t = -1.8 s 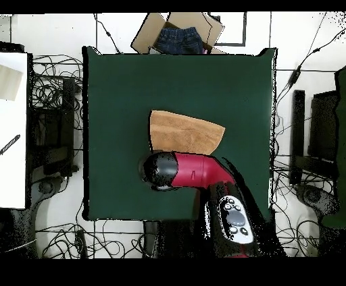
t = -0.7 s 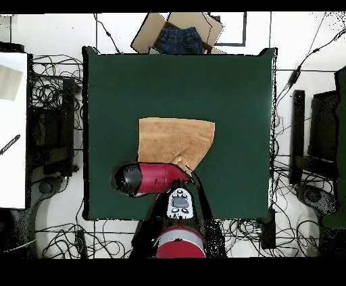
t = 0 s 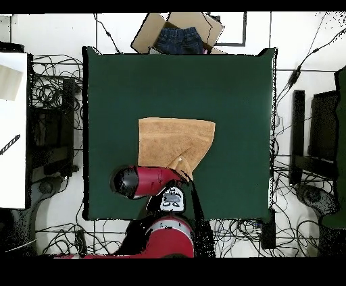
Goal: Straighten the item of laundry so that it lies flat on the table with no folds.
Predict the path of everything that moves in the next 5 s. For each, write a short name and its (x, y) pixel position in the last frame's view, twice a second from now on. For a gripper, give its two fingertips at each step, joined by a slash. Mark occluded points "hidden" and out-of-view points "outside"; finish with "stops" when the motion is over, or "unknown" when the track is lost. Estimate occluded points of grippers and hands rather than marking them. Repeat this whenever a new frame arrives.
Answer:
gripper: (139, 176)/(149, 176) (139, 174)/(149, 174) (139, 177)/(149, 177) (136, 192)/(148, 193) (145, 177)/(157, 178) (159, 151)/(170, 153) (160, 149)/(171, 151) (163, 146)/(174, 148) (173, 137)/(183, 139) (172, 137)/(182, 140) (169, 129)/(179, 131)

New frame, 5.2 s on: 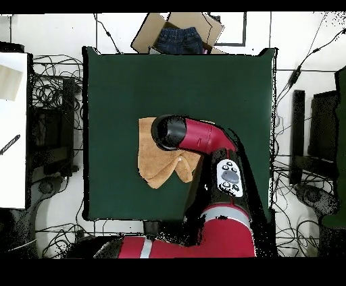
gripper: (171, 127)/(181, 130) (174, 130)/(184, 132) (175, 127)/(185, 129) (175, 126)/(185, 128) (175, 127)/(184, 128) (175, 127)/(184, 128) (179, 127)/(179, 127) stops

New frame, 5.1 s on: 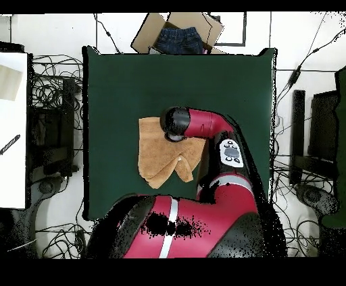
tan towel: (172, 147) (172, 146) (172, 145) (172, 144) (172, 143) (172, 142) (173, 141) (173, 137) (174, 134) stops
gripper: (179, 126)/(179, 126) (179, 124)/(179, 124) (179, 122)/(179, 122) (179, 121)/(179, 121) (180, 119)/(180, 119) (180, 118)/(180, 118) (181, 117)/(181, 117) (182, 114)/(182, 114) (183, 110)/(183, 110) stops

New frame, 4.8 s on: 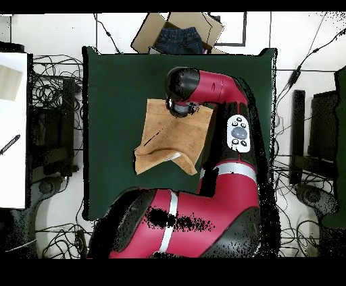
tan towel: (174, 134) (175, 132) (177, 128) (178, 126) (178, 125) stops
gripper: (183, 109)/(183, 109) (184, 109)/(184, 109) (185, 106)/(185, 106) (186, 104)/(186, 104) (182, 103)/(188, 104) (176, 101)/(187, 103) (174, 101)/(184, 102) (165, 109)/(177, 110) (156, 113)/(168, 114) (157, 109)/(168, 110) (156, 114)/(167, 115)

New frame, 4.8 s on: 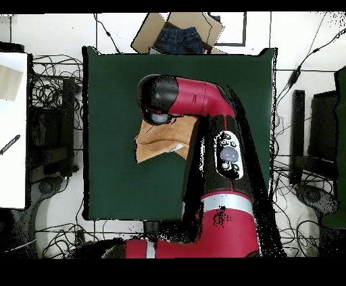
gripper: (157, 110)/(168, 111) (155, 118)/(166, 119) (152, 132)/(162, 133) (149, 139)/(160, 140) (145, 141)/(155, 142) (141, 141)/(151, 141) (141, 144)/(151, 144) (142, 146)/(152, 146) (143, 148)/(153, 148) (144, 151)/(153, 151) (143, 152)/(153, 152)

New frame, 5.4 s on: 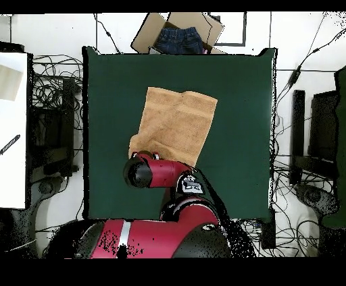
tan towel: (174, 128) (174, 128) (174, 128) (173, 130) (171, 133) (168, 138) (167, 141) stops
gripper: (146, 151)/(151, 151) (149, 151)/(149, 151) (149, 151)/(149, 151) (148, 153)/(148, 153) (147, 161)/(147, 161) (148, 170)/(148, 170) (148, 173)/(148, 173) (143, 176)/(153, 176) (142, 180)/(152, 180) (138, 196)/(149, 196) (136, 174)/(148, 174)

